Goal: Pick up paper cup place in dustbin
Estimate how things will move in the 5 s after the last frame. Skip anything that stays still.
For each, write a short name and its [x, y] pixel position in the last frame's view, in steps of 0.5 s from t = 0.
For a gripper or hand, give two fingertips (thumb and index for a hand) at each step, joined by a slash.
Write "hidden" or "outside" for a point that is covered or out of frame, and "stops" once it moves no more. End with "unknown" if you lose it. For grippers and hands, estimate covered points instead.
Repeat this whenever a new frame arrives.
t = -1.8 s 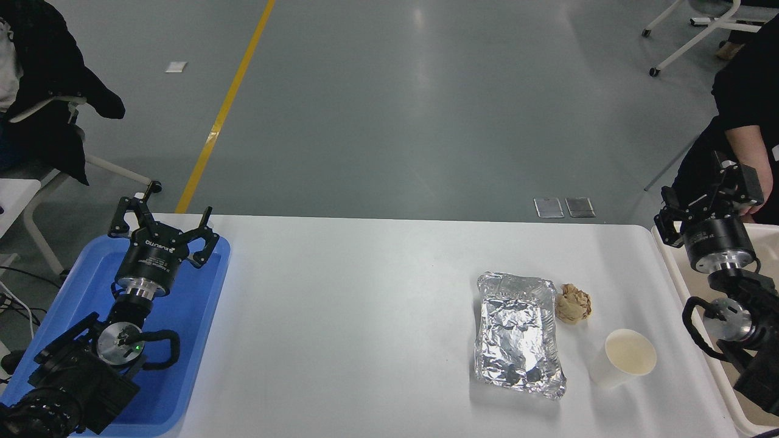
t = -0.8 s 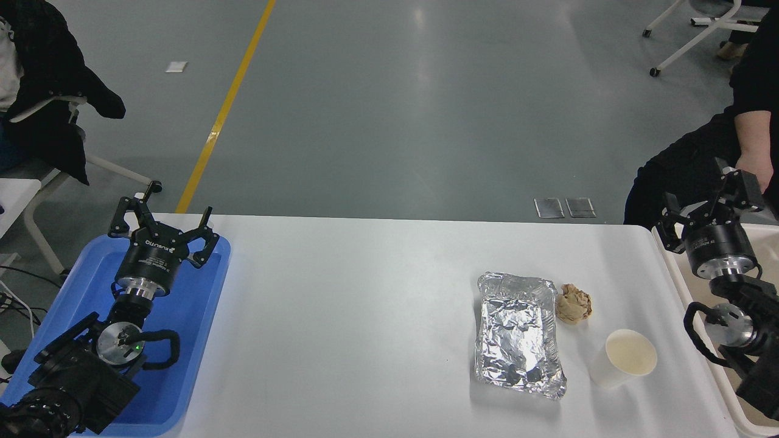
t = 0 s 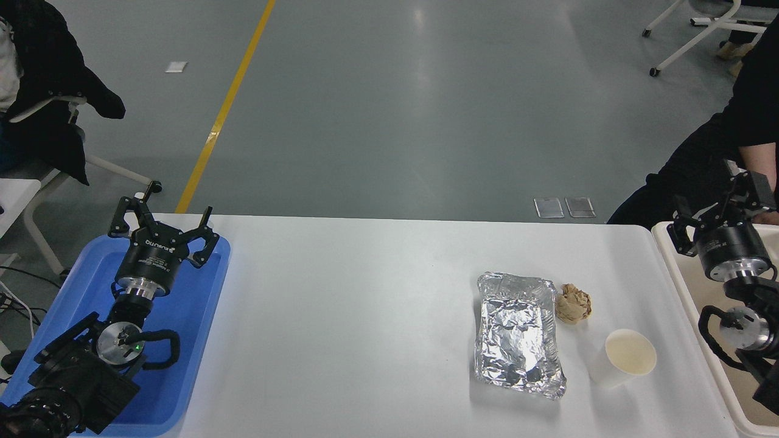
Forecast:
left hand: [775, 217]/[757, 223] [773, 216]/[756, 223] [754, 203]/[739, 213] [723, 183]/[710, 202] [711, 178]/[699, 198] [713, 184]/[702, 201] [714, 186]/[703, 201] [716, 178]/[706, 199] [719, 170]/[711, 196] stops
right hand: outside outside outside [749, 214]/[755, 223] outside outside [711, 212]/[719, 221] stops
robot's right gripper: [720, 162]/[676, 196] [721, 161]/[677, 194] [720, 160]/[676, 194] [720, 161]/[676, 195] [706, 150]/[671, 188] [671, 121]/[676, 165] [654, 126]/[693, 157] [641, 191]/[693, 214] [640, 274]/[700, 287] [647, 310]/[708, 315] [642, 328]/[697, 332]

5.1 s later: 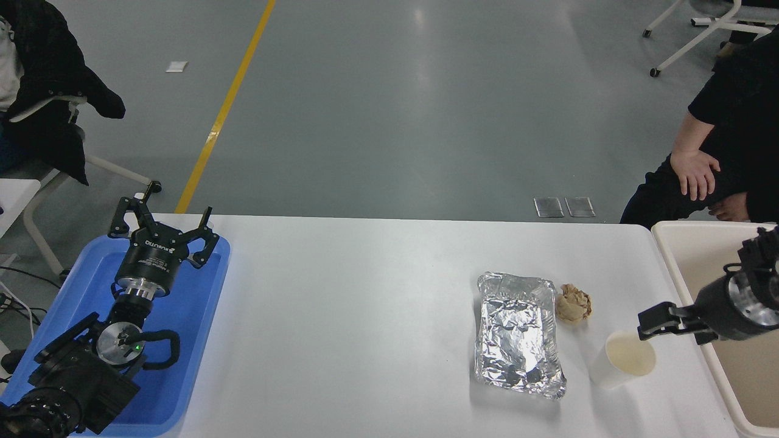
white paper cup: [623, 359] [623, 359] [627, 355] [633, 340] [663, 268] [711, 183] [732, 154] [764, 155] hidden hidden [766, 309]
robot's right gripper: [644, 333]/[698, 337] [645, 350]/[695, 355] [654, 360]/[654, 360] [647, 354]/[647, 354] [677, 286]/[677, 286] [730, 188]/[730, 188] [759, 159]/[759, 159] outside outside outside outside

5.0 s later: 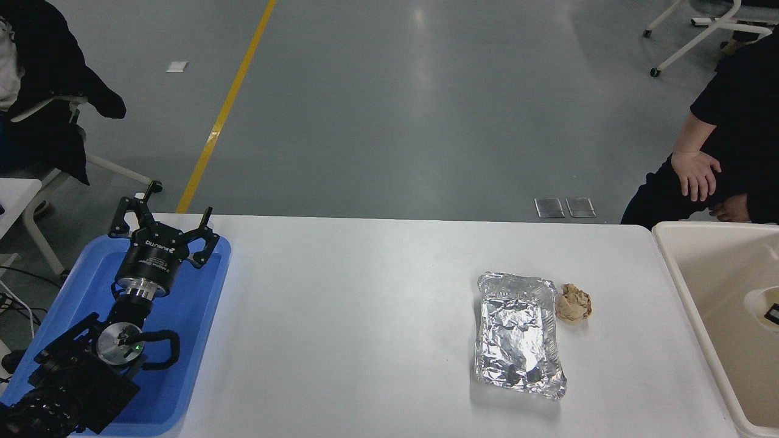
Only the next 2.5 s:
white paper cup: [766, 309] [728, 366] hidden hidden hidden hidden
robot's right gripper: outside [767, 315]/outside [755, 232]/outside [674, 143]/[726, 158] [635, 176]/[692, 190] unknown

